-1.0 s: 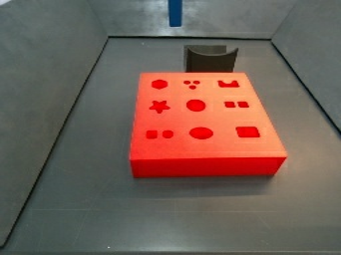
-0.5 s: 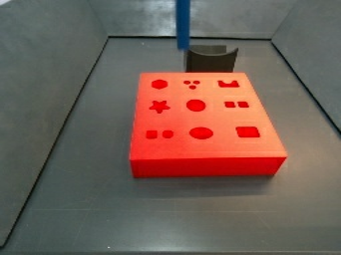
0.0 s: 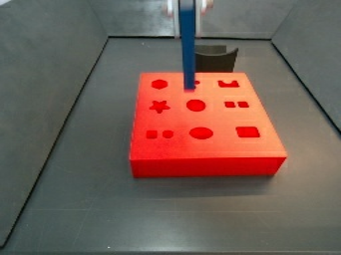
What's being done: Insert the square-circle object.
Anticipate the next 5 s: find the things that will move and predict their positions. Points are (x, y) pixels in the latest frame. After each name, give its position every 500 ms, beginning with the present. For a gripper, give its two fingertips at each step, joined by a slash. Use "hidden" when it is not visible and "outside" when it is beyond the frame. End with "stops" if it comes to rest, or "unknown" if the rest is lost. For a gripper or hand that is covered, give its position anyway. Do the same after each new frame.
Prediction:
blue square-circle peg: (188, 47) (182, 72) (170, 80) (161, 88) (158, 101) (157, 104) (158, 105) (160, 105) (155, 104) (159, 107) (160, 107)
gripper: (202, 32)/(172, 35) (196, 62)/(168, 60) (182, 75)/(160, 68) (170, 88)/(154, 76) (161, 103)/(154, 88) (157, 105)/(158, 89) (154, 108)/(156, 92) (169, 108)/(168, 92) (153, 107)/(155, 91) (160, 109)/(161, 93) (158, 109)/(159, 93)

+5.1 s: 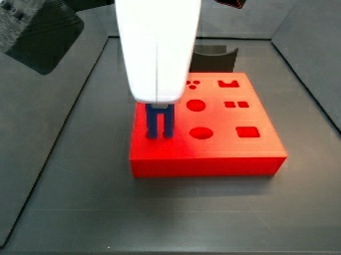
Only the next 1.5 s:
blue square-circle peg: (160, 107) (160, 106) (155, 110) (152, 121)
gripper: (159, 109)/(159, 93) (160, 108)/(159, 92) (153, 113)/(154, 97) (150, 124)/(152, 107)

